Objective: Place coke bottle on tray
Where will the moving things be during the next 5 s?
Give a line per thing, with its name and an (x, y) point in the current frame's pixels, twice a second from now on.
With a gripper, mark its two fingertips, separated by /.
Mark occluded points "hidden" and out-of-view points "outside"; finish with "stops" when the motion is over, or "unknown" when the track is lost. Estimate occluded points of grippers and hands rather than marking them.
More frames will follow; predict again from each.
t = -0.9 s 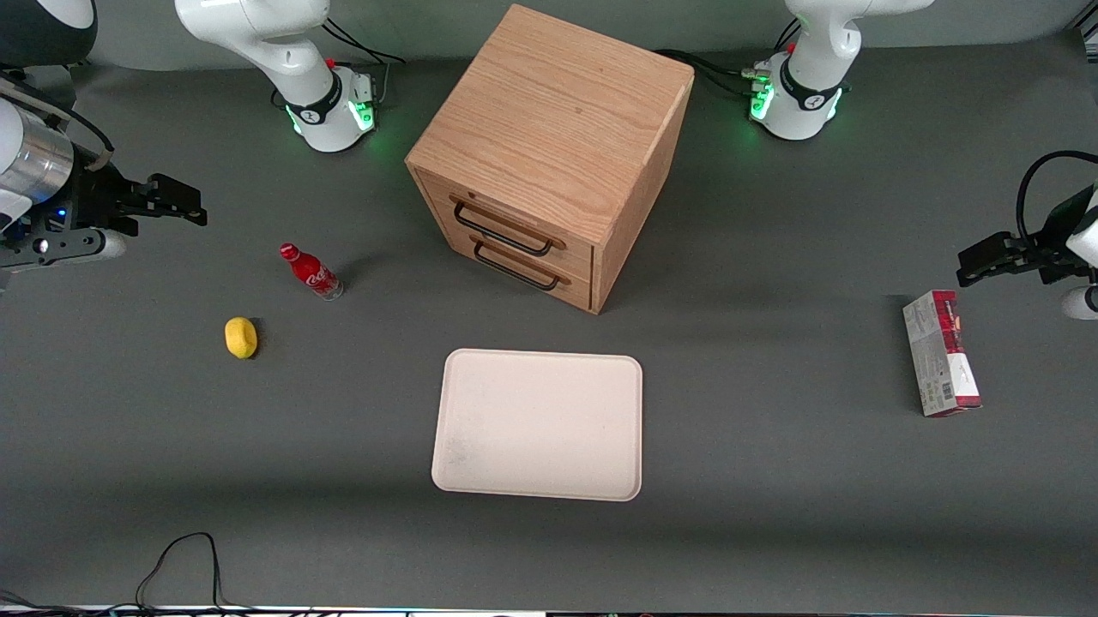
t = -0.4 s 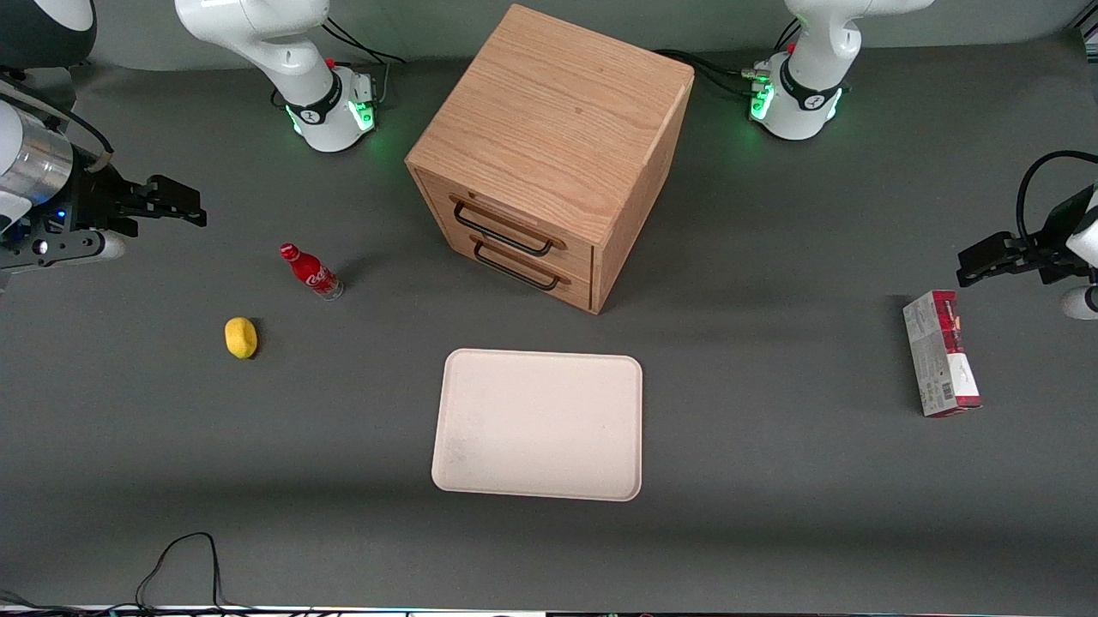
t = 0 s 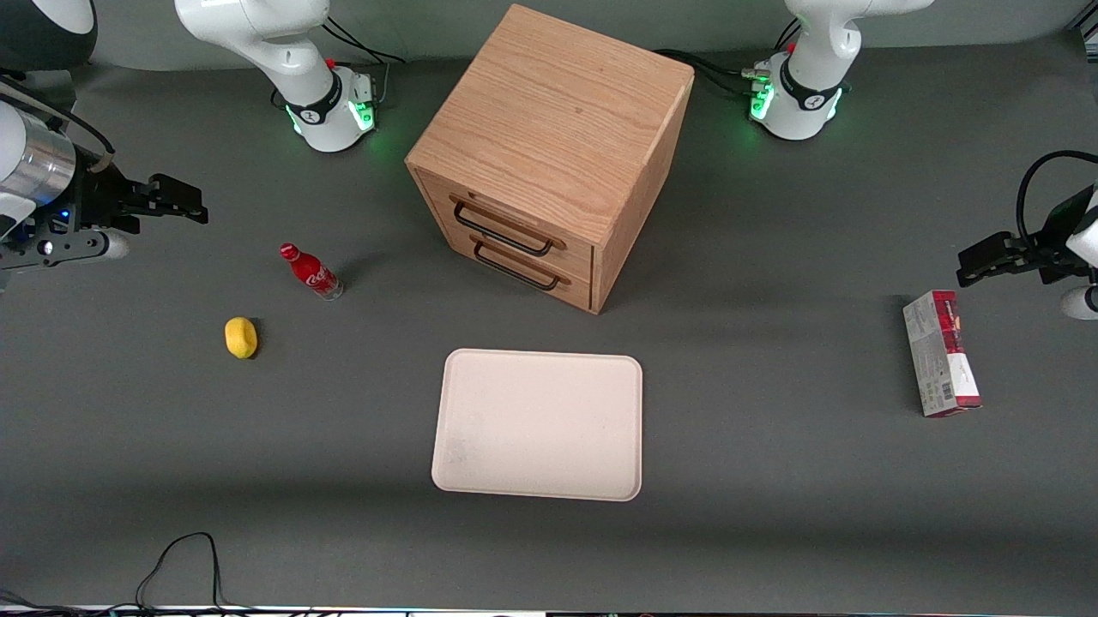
red coke bottle: (312, 271) (312, 271) (312, 271) (312, 271) (312, 271) (312, 271) (312, 271) (312, 271) (317, 274) (311, 273) (275, 267)
gripper: (142, 226)/(204, 217) (151, 212)/(212, 202) (170, 173)/(227, 162) (192, 195)/(246, 185) (243, 243)/(291, 235) (263, 261)/(309, 254) (270, 260)/(315, 253) (275, 259)/(315, 252) (290, 259)/(305, 257) (288, 260)/(303, 258) (234, 243)/(251, 240)

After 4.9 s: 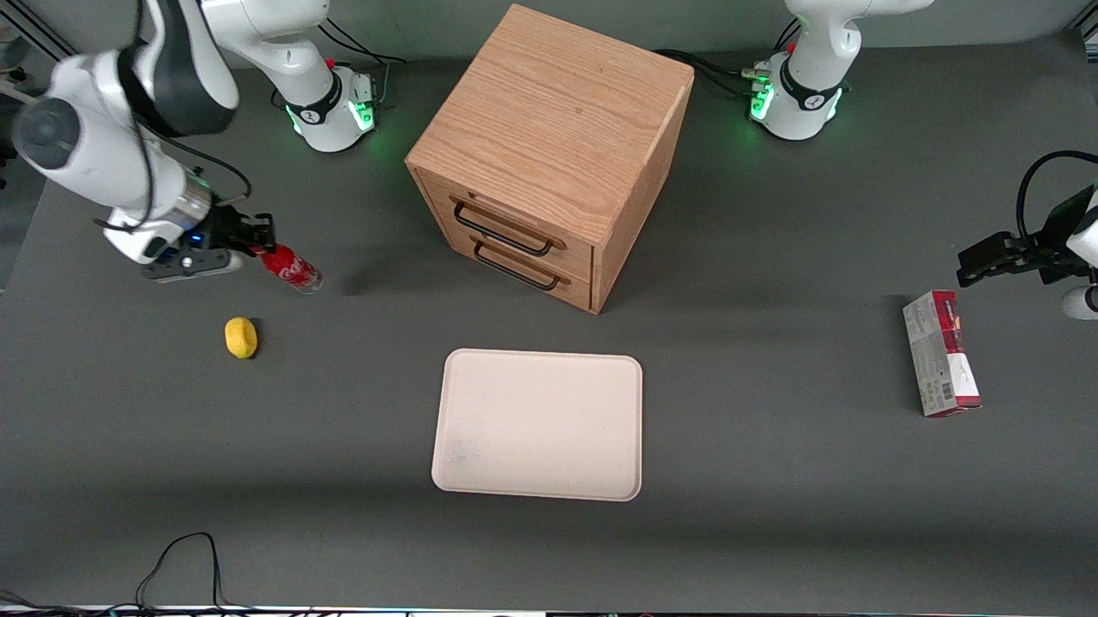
red coke bottle: (288, 267) (238, 265) (225, 283) (302, 353) (401, 415) (437, 440) (453, 440) stops
gripper: (255, 251)/(272, 248) (179, 241)/(199, 238) (167, 266)/(188, 264) (269, 346)/(288, 350) (378, 406)/(396, 411) (410, 426)/(427, 432) (432, 425)/(448, 431) (435, 428)/(451, 434) (420, 425)/(463, 441) (416, 424)/(465, 442) (390, 409)/(442, 427)

